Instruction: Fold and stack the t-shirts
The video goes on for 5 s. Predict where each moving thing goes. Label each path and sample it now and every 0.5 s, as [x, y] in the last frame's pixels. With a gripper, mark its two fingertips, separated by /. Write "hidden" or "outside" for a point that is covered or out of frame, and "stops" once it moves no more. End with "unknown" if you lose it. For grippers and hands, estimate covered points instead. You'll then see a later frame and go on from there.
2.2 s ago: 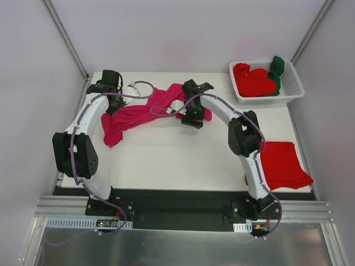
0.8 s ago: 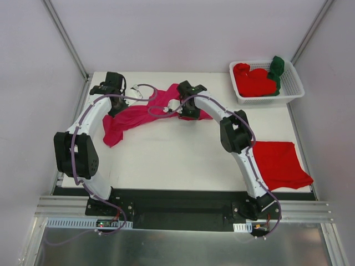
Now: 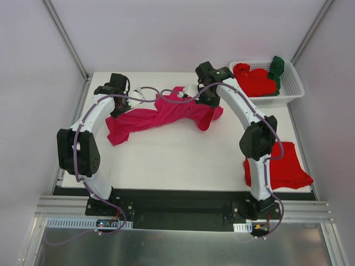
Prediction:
robot's left gripper: [114, 114]/[114, 114] [113, 114]/[113, 114] [112, 106]/[113, 108] [119, 90]/[131, 108] [124, 121]/[137, 133] [122, 121]/[136, 132] [118, 121]/[132, 131] [114, 115]/[129, 125] [111, 114]/[127, 124] [111, 118]/[127, 127] [109, 122]/[125, 131]
robot's right gripper: [214, 108]/[214, 107] [217, 106]/[217, 105] [227, 123]/[228, 121] [213, 126]/[215, 115] [206, 127]/[208, 118] [202, 132]/[204, 121] [198, 135]/[199, 129] [204, 138]/[204, 137] [203, 122]/[203, 121] [207, 138]/[209, 122] [200, 134]/[202, 124]

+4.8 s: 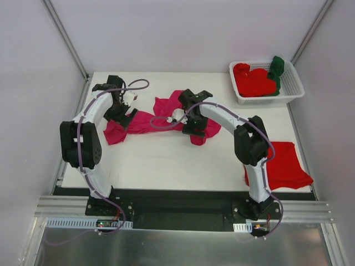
pink t-shirt: [167, 118] [167, 118] [167, 117] [174, 111] [208, 98] [218, 94] [210, 74] [213, 72] [229, 80] [226, 98] [192, 104]
robot's left gripper: [110, 121]/[126, 130] [109, 122]/[125, 131] [109, 122]/[125, 131] [111, 118]/[127, 127] [119, 116]/[134, 127] [143, 138]/[152, 154] [144, 137]/[152, 154] [158, 126]/[168, 142] [162, 101]/[177, 105] [192, 118]/[201, 116] [151, 111]/[161, 102]
robot's right gripper: [202, 137]/[205, 125] [201, 136]/[203, 126] [205, 130]/[205, 130] [213, 83]/[213, 83] [228, 20]/[228, 20] [226, 16]/[226, 16] outside [225, 6]/[225, 6] outside [236, 4]/[236, 4] [140, 30]/[140, 30]

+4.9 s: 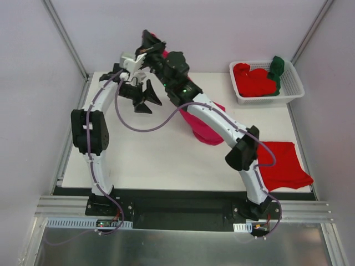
pink t-shirt: [191, 104] [200, 103] [210, 102] [197, 106] [150, 117] [180, 103] [218, 89] [210, 93] [188, 102] [168, 111] [172, 113]
robot's left gripper: [154, 112]/[163, 104] [150, 114]/[160, 106] [161, 111]/[171, 106] [146, 111]/[159, 107] [110, 116]/[123, 109] [129, 111]/[140, 105] [133, 111]/[145, 107] [131, 113]/[144, 109] [127, 113]/[141, 111] [133, 110]/[146, 109] [142, 112]/[155, 112]
robot's right gripper: [145, 30]/[145, 30] [237, 10]/[237, 10] [247, 53]/[247, 53] [182, 70]/[182, 70] [117, 73]/[117, 73] [222, 48]/[222, 48] [282, 39]/[282, 39] [131, 79]/[131, 79] [154, 51]/[154, 51] [194, 47]/[194, 47] [207, 46]/[207, 45]

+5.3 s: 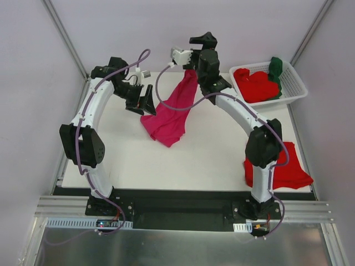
pink t-shirt: [171, 112] [173, 120] [173, 120] [173, 120] [173, 120] [173, 119] [175, 114] [180, 99] [184, 85] [193, 69] [206, 64]
robot's left gripper: [144, 113]/[156, 113] [143, 114]/[156, 114] [145, 114]/[159, 116] [127, 97]/[143, 98] [118, 102]/[134, 103] [117, 103]/[134, 104] [124, 107]/[139, 106] [137, 104]/[151, 103] [149, 115]/[162, 113] [157, 127]/[170, 126] [159, 123]/[173, 122]
robot's right gripper: [202, 51]/[208, 33] [202, 90]/[216, 70] [184, 99]/[194, 81] [184, 132]/[193, 118] [176, 141]/[186, 129] [178, 128]/[179, 127] [181, 90]/[181, 90] [194, 31]/[195, 30] [195, 19]/[195, 18] outside [218, 16]/[219, 15]

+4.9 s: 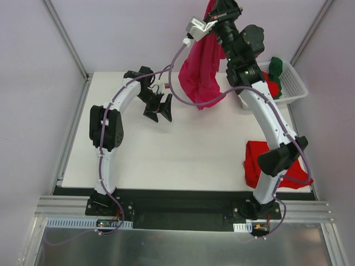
pink t-shirt: [206, 62] [203, 69] [205, 67] [202, 68] [168, 86] [135, 104] [153, 105] [188, 101] [204, 99] [203, 103] [201, 104]
robot's left gripper: [159, 121]/[172, 120] [159, 123]/[173, 123] [160, 125]/[174, 125] [161, 126]/[175, 126] [127, 116]/[143, 114] [82, 126]/[99, 119] [94, 121]/[110, 115] [114, 116]/[131, 114] [135, 106]/[150, 109] [160, 116]/[173, 120] [161, 101]/[173, 108]
robot's right gripper: outside outside [216, 42]/[217, 41] outside [155, 39]/[155, 38] [104, 53]/[104, 52] [167, 27]/[167, 27] [219, 52]/[224, 36] [228, 38]/[235, 22] [228, 45]/[234, 29] [225, 47]/[230, 30]

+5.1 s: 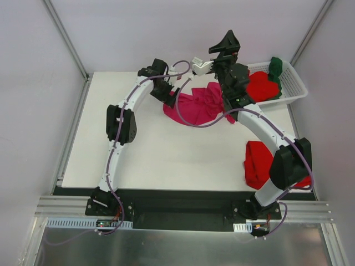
pink t-shirt: [201, 105] [201, 105] [182, 108] [166, 112] [163, 114] [162, 115] [159, 116] [158, 115] [169, 109] stops
robot's left gripper: [161, 100]/[173, 107] [165, 107]/[175, 115] [165, 114]/[165, 114] [134, 104]/[135, 104] [143, 111]/[144, 111] [135, 120]/[136, 120] [125, 124]/[125, 125] [120, 123]/[121, 123] [123, 124]/[123, 124] stops
robot's right gripper: [223, 47]/[228, 31] [220, 48]/[225, 32] [220, 50]/[225, 34] [211, 73]/[222, 52] [187, 130]/[193, 117] [175, 130]/[181, 116] [160, 120]/[164, 103] [165, 128]/[167, 112] [234, 78]/[245, 60] [183, 97]/[190, 79] [173, 97]/[181, 81]

